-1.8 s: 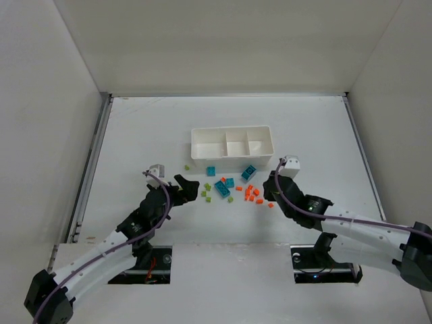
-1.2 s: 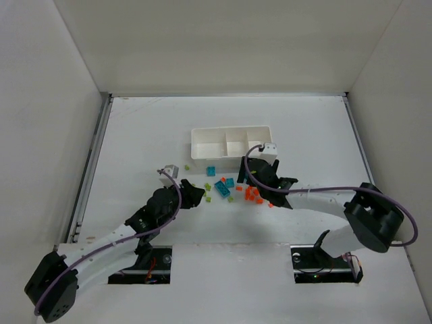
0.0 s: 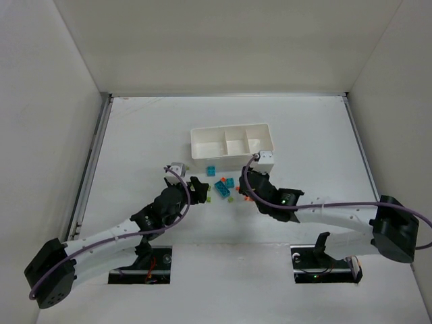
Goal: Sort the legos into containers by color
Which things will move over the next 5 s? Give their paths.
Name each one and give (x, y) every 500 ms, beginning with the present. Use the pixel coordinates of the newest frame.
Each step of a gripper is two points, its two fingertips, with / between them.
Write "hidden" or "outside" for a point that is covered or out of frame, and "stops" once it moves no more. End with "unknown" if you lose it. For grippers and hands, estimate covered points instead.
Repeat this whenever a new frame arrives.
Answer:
small green brick: (209, 199) (209, 199) hidden hidden hidden hidden hidden hidden hidden hidden (238, 152)
robot's left gripper: (191, 182)/(207, 183) (185, 183)/(198, 183) (199, 192)/(212, 193) (212, 190)/(221, 192) (206, 198)/(214, 200) (203, 199)/(211, 200) (208, 197)/(212, 198) (219, 169)/(223, 169) (237, 141)/(242, 141) (233, 142)/(245, 142) (207, 146)/(219, 146)
robot's right gripper: (241, 177)/(249, 177) (210, 148)/(218, 147) (200, 141)/(214, 139) (228, 151)/(232, 151) (242, 169)/(250, 168) (244, 170)/(252, 169) (245, 170)/(252, 169) (249, 173)/(257, 173) (248, 184)/(255, 184) (246, 190)/(254, 189) (225, 195)/(238, 191)

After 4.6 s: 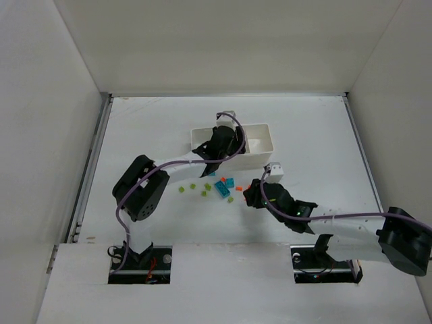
long teal brick: (222, 189) (222, 189) (222, 189) (222, 175) (213, 144) hidden hidden (217, 153) hidden hidden (217, 153)
small green brick: (204, 193) (204, 193) (204, 193) (204, 193) (204, 193) hidden hidden hidden hidden hidden (244, 153)
robot's left gripper: (232, 141)/(244, 142) (202, 151)/(214, 150) (182, 174)/(194, 173) (179, 185)/(191, 184) (191, 190)/(203, 190) (196, 193)/(207, 194) (202, 193)/(208, 194) (204, 188)/(209, 189) (232, 148)/(237, 148) (236, 142)/(246, 142) (210, 148)/(222, 148)
robot's right gripper: (244, 192)/(252, 191) (223, 195)/(236, 191) (217, 193)/(228, 190) (220, 185)/(227, 183) (211, 149)/(217, 147) (209, 149)/(221, 146) (230, 161)/(242, 159) (248, 165)/(258, 164) (260, 168)/(265, 168) (262, 166)/(266, 167) (235, 186)/(248, 182)

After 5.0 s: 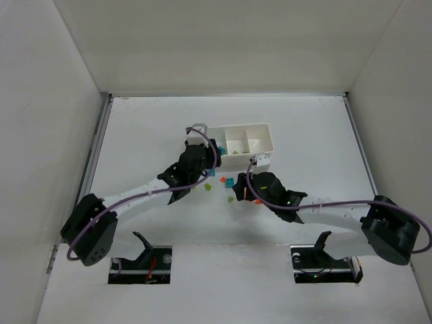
square teal brick: (229, 182) hidden hidden (226, 174) (213, 151) hidden hidden hidden hidden hidden hidden
robot's left gripper: (208, 150)/(220, 151) (193, 176)/(205, 176) (188, 186)/(200, 187) (180, 188)/(191, 187) (178, 188)/(188, 186) (177, 190)/(185, 188) (180, 187)/(184, 185) (182, 182)/(186, 181) (223, 144)/(228, 144) (239, 139)/(243, 139) (236, 140)/(240, 140)
robot's right gripper: (234, 186)/(247, 183) (225, 186)/(237, 182) (226, 185)/(233, 183) (225, 180)/(232, 177) (211, 153)/(217, 151) (207, 149)/(219, 146) (220, 164)/(231, 161) (238, 163)/(250, 161) (255, 174)/(259, 174) stops

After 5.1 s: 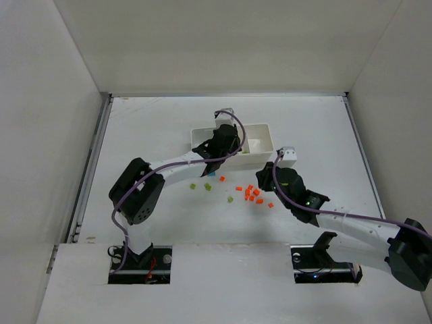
robot's left gripper: (235, 140)/(239, 140) (225, 132)/(229, 132) (234, 137)/(238, 137) (238, 136)/(242, 136) (237, 139)/(242, 139) (236, 139)/(241, 139) (229, 134)/(242, 133) (203, 119)/(219, 116) (172, 148)/(189, 140) (158, 173)/(172, 164) (156, 177)/(170, 169)
robot's right gripper: (257, 172)/(261, 172) (261, 158)/(266, 158) (271, 156)/(276, 158) (270, 158)/(276, 160) (274, 161)/(280, 162) (275, 162)/(281, 163) (274, 162)/(280, 164) (267, 168)/(273, 169) (244, 183)/(249, 183) (213, 200)/(220, 197) (196, 185)/(207, 182)

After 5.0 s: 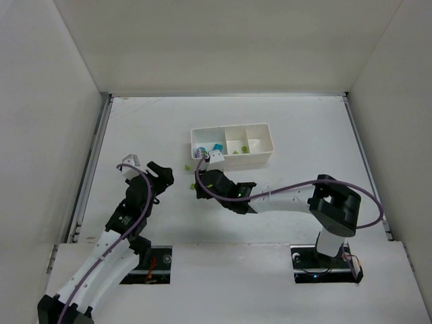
square teal brick: hidden hidden hidden (209, 180) (208, 165) (209, 145) hidden hidden hidden hidden hidden
robot's left gripper: (156, 177)/(170, 169) (164, 184)/(176, 179) (167, 187)/(180, 182) (169, 190)/(181, 185) (178, 191)/(187, 189) (184, 190)/(193, 188) (188, 186)/(196, 185) (193, 183)/(197, 183) (209, 163)/(214, 163) (236, 143)/(241, 144) (230, 143)/(240, 143)
robot's right gripper: (196, 185)/(207, 182) (206, 177)/(218, 175) (206, 173)/(215, 171) (210, 181)/(217, 179) (207, 154)/(214, 153) (206, 143)/(213, 142) (214, 149)/(224, 148) (236, 159)/(246, 157) (254, 153)/(264, 153) (260, 153)/(269, 154) (261, 155)/(267, 156)

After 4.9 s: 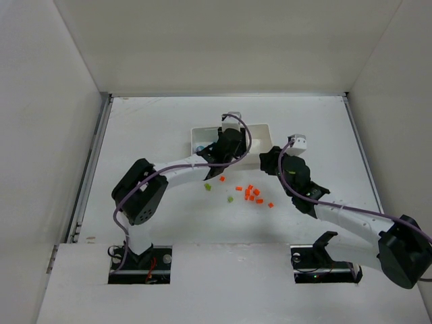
small orange brick: (222, 179) (222, 179) (222, 179) hidden hidden hidden hidden hidden (262, 149) stops
robot's left gripper: (234, 142)/(244, 142) (203, 166)/(212, 166) (191, 186)/(200, 185) (191, 190)/(200, 189) (192, 191)/(201, 190) (194, 193)/(203, 193) (200, 191)/(209, 191) (203, 189)/(210, 188) (206, 188)/(213, 187) (209, 187)/(213, 187) (222, 159)/(227, 159)
robot's right gripper: (261, 154)/(269, 155) (243, 164)/(247, 164) (225, 183)/(234, 180) (220, 183)/(229, 180) (221, 177)/(225, 176) (227, 176)/(230, 175) (255, 144)/(259, 144) (255, 137)/(265, 138) (250, 158)/(260, 158) (244, 184)/(254, 183) (245, 194)/(254, 193)

